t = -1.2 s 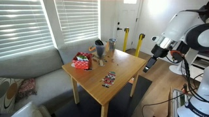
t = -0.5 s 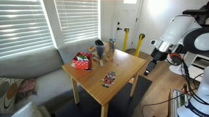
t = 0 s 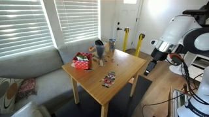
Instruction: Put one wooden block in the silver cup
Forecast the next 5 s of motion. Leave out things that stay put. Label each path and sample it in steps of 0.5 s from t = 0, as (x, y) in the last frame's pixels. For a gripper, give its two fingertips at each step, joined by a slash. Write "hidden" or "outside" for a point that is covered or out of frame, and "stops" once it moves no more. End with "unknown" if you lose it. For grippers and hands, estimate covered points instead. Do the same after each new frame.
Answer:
gripper: (148, 70)/(145, 74) (147, 69)/(144, 73) (138, 52)/(133, 52) (132, 47)/(126, 46) (131, 50)/(124, 49) (124, 50)/(115, 51) (114, 52)/(105, 53) (114, 53)/(104, 55) (109, 59)/(101, 62) (105, 61)/(97, 63) (103, 63)/(100, 65)

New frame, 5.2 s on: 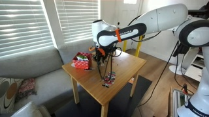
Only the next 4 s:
light wooden block: (102, 63) (107, 58) (113, 53) (118, 47) (129, 34) (127, 33) (120, 32) (116, 34) (113, 36)
gripper: (103, 63)/(100, 64) (106, 62)/(103, 63) (118, 49)/(115, 50) (120, 47)/(117, 48) (132, 36)/(129, 36) (129, 35)/(126, 35) (120, 31)/(118, 30) (116, 34)/(113, 34) (115, 38)/(112, 37)

